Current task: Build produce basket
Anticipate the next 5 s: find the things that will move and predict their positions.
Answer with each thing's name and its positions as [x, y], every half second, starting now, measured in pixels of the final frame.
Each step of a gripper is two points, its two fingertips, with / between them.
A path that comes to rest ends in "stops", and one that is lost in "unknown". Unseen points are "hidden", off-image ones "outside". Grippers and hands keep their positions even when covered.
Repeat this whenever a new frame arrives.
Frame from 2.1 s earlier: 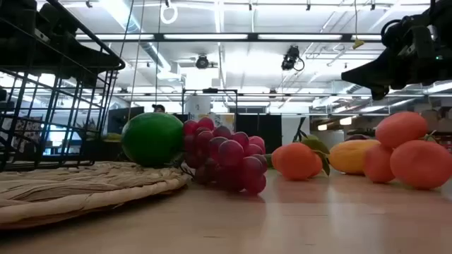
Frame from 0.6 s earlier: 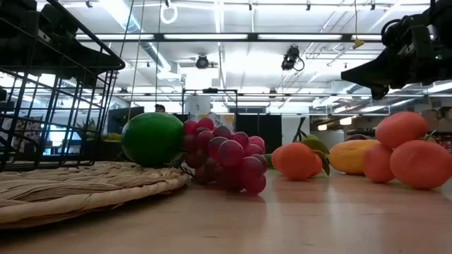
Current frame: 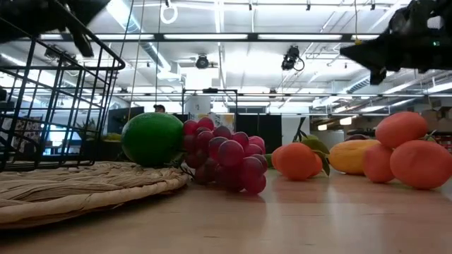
robot's left gripper: outside outside outside outside outside [176, 17]/[183, 8] [174, 42]/[180, 35] [150, 105]/[154, 100] [135, 136]/[138, 134] [136, 159]/[139, 158] [153, 140]/[153, 139]
robot's right gripper: [338, 52]/[338, 53] [346, 7]/[346, 8] outside outside outside outside [296, 33]/[307, 50] [313, 18]/[325, 35] [313, 16]/[326, 34] [306, 19]/[319, 38] [305, 24]/[318, 40]

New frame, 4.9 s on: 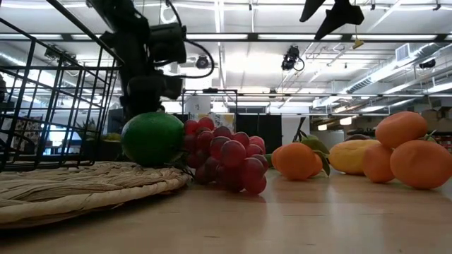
dark grape bunch: hidden hidden [133, 3] hidden [58, 16] [60, 95] [61, 111] stops
robot's left gripper: [151, 144]/[152, 143] [156, 95]/[156, 93] [145, 13]/[146, 10] outside outside outside [152, 18]/outside [187, 34]/[201, 17] [191, 93]/[209, 83] [202, 117]/[228, 105] [207, 123]/[234, 112]
robot's right gripper: [304, 23]/[317, 40] [305, 28]/[317, 41] [303, 30]/[315, 41] [299, 29]/[311, 40] [299, 26]/[309, 39] [299, 27]/[311, 39] [303, 20]/[316, 36] [314, 19]/[328, 37] [320, 23]/[333, 39] [323, 18]/[336, 35] [326, 17]/[336, 34]

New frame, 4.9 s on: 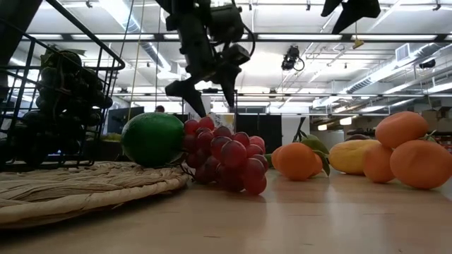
robot's left gripper: [205, 120]/[231, 108] [207, 136]/[236, 125] [206, 138]/[236, 128] [208, 124]/[236, 113] [191, 126]/[220, 120] [194, 137]/[225, 129] [196, 138]/[226, 131] [194, 150]/[224, 144] [200, 149]/[226, 142] [225, 108]/[246, 93] [225, 26]/[239, 1]
robot's right gripper: [325, 18]/[335, 34] [336, 17]/[345, 33] [338, 16]/[346, 32] [338, 18]/[346, 33] [340, 23]/[348, 36] [343, 25]/[352, 37] [344, 26]/[353, 37] [345, 27]/[355, 38] [348, 28]/[358, 39] [362, 27]/[372, 37] [358, 27]/[371, 38]

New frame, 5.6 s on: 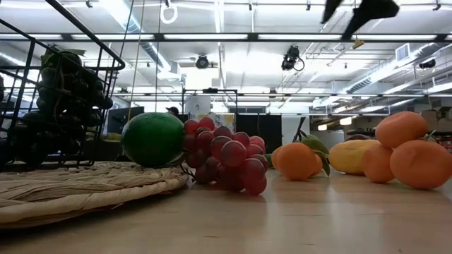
robot's left gripper: outside outside outside outside outside outside [199, 30]/outside [274, 72]/[291, 46] [291, 118]/[310, 105] [298, 131]/[316, 124] [285, 142]/[294, 141]
robot's right gripper: [324, 25]/[343, 39] [286, 7]/[307, 33] outside/[330, 15] outside outside outside/[344, 4] outside/[359, 14] outside/[396, 2] outside outside outside/[397, 0]

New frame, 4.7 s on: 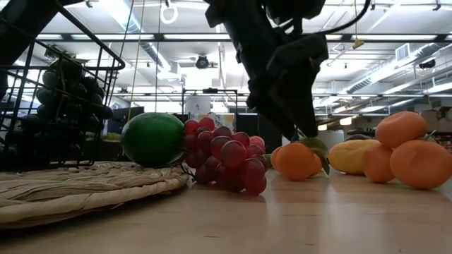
tangerine cluster with leaves: [299, 160] [296, 160] [294, 160] [292, 159] [292, 159] [291, 159] [284, 150] [256, 102] [233, 64] hidden hidden
robot's left gripper: [295, 139]/[313, 134] [284, 143]/[285, 143] [290, 81]/[290, 81] [274, 109]/[285, 97] [277, 140]/[296, 127] [295, 139]/[312, 131] [303, 145]/[308, 143] [305, 92]/[305, 91] [228, 41]/[228, 40] outside outside
robot's right gripper: outside outside/[397, 0] outside/[394, 2] outside/[394, 3] outside/[395, 3] outside/[393, 4] outside/[396, 4] outside/[402, 8] outside/[398, 10] outside/[394, 10] outside/[393, 10]

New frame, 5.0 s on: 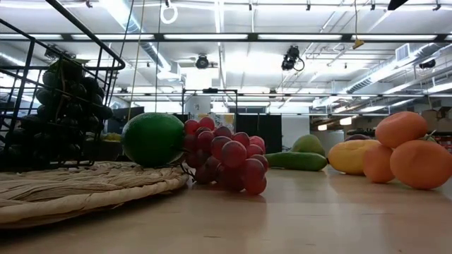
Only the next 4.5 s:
cluster of three oranges: [407, 152] [407, 152] [407, 152] [407, 152] [407, 152] [407, 152] [407, 152] [407, 152] [402, 152] [396, 152]
robot's right gripper: outside/[393, 10] outside/[382, 4] outside/[344, 8] outside/[398, 20] outside outside outside outside outside outside

